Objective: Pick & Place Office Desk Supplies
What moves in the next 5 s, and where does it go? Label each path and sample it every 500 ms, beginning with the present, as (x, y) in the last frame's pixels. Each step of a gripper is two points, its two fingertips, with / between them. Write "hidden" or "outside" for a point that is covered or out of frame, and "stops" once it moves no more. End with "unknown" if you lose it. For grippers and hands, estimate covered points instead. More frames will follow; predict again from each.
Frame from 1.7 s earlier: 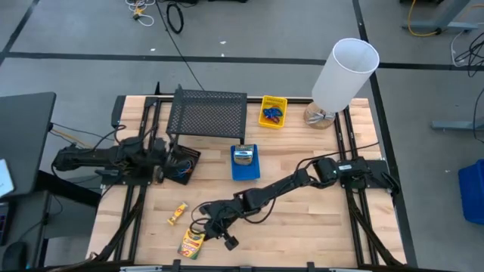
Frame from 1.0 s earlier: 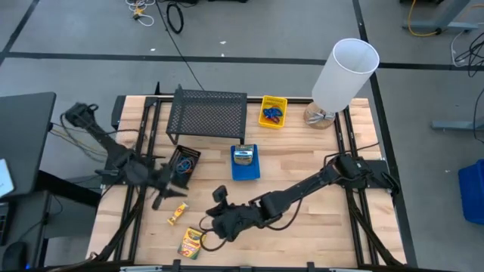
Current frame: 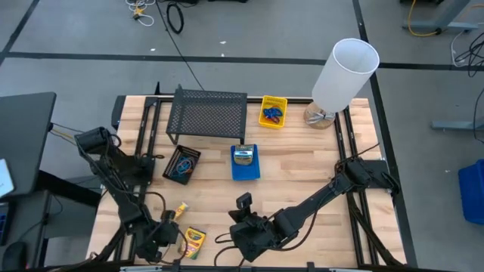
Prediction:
yellow crayon box: (193, 243) (205, 241) (212, 240) (213, 240) (213, 240) (213, 241) (213, 243) (218, 240) stops
robot's left gripper: (176, 243)/(175, 244) (190, 242)/(190, 242) (216, 224)/(216, 224) (204, 221)/(204, 221) (198, 228)/(198, 228) (200, 225)/(200, 225) (201, 225)/(201, 225) (199, 224)/(199, 224) (200, 224)/(199, 224) (200, 222)/(200, 222) (201, 220)/(201, 221)
robot's right gripper: (229, 211)/(229, 211) (235, 211)/(235, 211) (234, 222)/(233, 222) (228, 233)/(228, 225) (223, 237)/(224, 228) (223, 236)/(224, 228) (223, 233)/(223, 232) (224, 217)/(224, 217) (228, 234)/(228, 229) (224, 231)/(223, 222) (223, 233)/(222, 227)

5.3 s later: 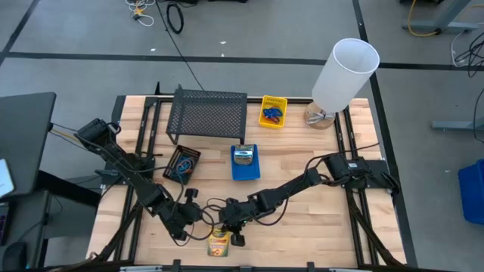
yellow crayon box: (219, 242) (229, 229) (232, 219) (236, 204) (239, 188) (242, 174) (243, 167) (242, 166) stops
robot's left gripper: (203, 218)/(203, 219) (207, 212)/(207, 212) (215, 205)/(215, 205) (217, 193)/(217, 193) (225, 218)/(225, 218) (234, 200)/(234, 200) (223, 174)/(223, 174) (211, 165)/(211, 165) (209, 163)/(209, 163) (210, 168)/(210, 168) (204, 164)/(204, 165)
robot's right gripper: (223, 231)/(223, 231) (233, 217)/(233, 217) (238, 209)/(238, 209) (241, 200)/(241, 200) (244, 182)/(244, 182) (247, 173)/(247, 173) (249, 156)/(249, 156) (245, 160)/(245, 160) (244, 158)/(244, 158) stops

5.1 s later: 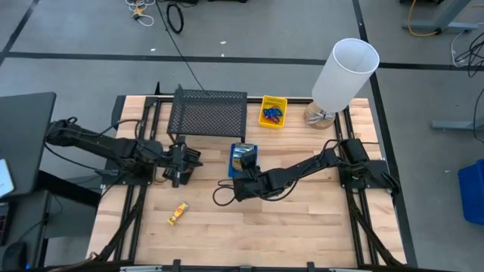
robot's left gripper: (203, 164)/(203, 164) (198, 165)/(198, 165) (196, 167)/(196, 167) (196, 174)/(196, 174) (196, 164)/(196, 165) (191, 149)/(191, 149) (191, 149)/(191, 149) (191, 167)/(191, 167) (188, 191)/(188, 191) (177, 211)/(177, 211) (172, 213)/(172, 221)
robot's right gripper: (241, 160)/(241, 156) (236, 166)/(236, 158) (226, 194)/(224, 184) (220, 207)/(216, 197) (201, 217)/(196, 209) (190, 215)/(185, 207) (185, 215)/(180, 207) (189, 221)/(183, 213) (198, 210)/(193, 202) (235, 207)/(231, 199) (253, 205)/(250, 196)

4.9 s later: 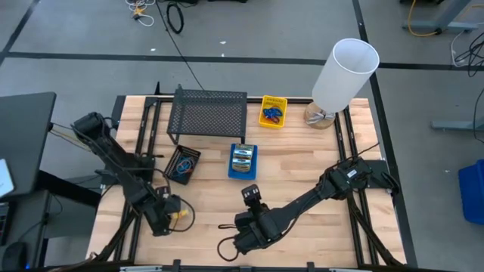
small yellow glue pack: (178, 215) (178, 215) (187, 217) (195, 220) (217, 221) (239, 189) (245, 172) (245, 168) (245, 168) (245, 172) (246, 173)
robot's left gripper: (172, 213)/(171, 220) (178, 211)/(179, 222) (196, 221)/(195, 224) (203, 219)/(203, 222) (222, 222)/(221, 226) (248, 189)/(247, 192) (252, 171)/(251, 174) stops
robot's right gripper: (252, 204)/(249, 195) (252, 204)/(249, 195) (247, 213)/(245, 204) (207, 252)/(203, 241) (246, 205)/(245, 197) (259, 193)/(259, 185) (253, 177)/(254, 165) (253, 173)/(252, 163) (252, 173)/(252, 164) (242, 176)/(241, 169) (242, 176)/(242, 170)

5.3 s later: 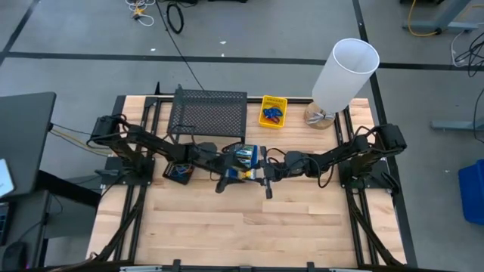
robot's left gripper: (247, 169)/(245, 182) (240, 168)/(236, 185) (236, 153)/(235, 171) (234, 151)/(233, 169) (233, 151)/(232, 169) (214, 144)/(216, 163) (191, 141)/(195, 158) (182, 137)/(186, 153) stops
robot's right gripper: (242, 178)/(241, 172) (242, 178)/(241, 172) (243, 175)/(243, 169) (246, 172)/(246, 167) (243, 175)/(244, 162) (240, 184)/(239, 172) (245, 184)/(243, 173) (244, 185)/(240, 174) (244, 181)/(242, 175) (243, 184)/(243, 184) (242, 177)/(242, 177)

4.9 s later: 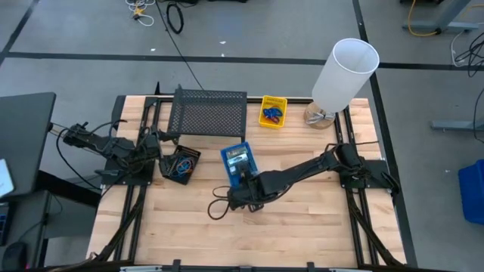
yellow crayon box: (240, 163) (236, 132) (236, 113) (235, 106) (231, 107) (230, 108) stops
blue plastic basket: (240, 164) (237, 132) (236, 115) (234, 109) (230, 111) stops
shiny printed supply pack: (237, 155) (234, 125) (236, 105) (236, 98) (231, 99) stops
robot's right gripper: (242, 181)/(242, 181) (240, 152)/(240, 152) (235, 129)/(235, 129) (231, 127)/(231, 127) (230, 128)/(230, 128) (228, 132)/(227, 127) (226, 134)/(224, 126) (228, 132)/(227, 122) (256, 131)/(256, 121) (271, 124)/(271, 117) (274, 128)/(275, 121)

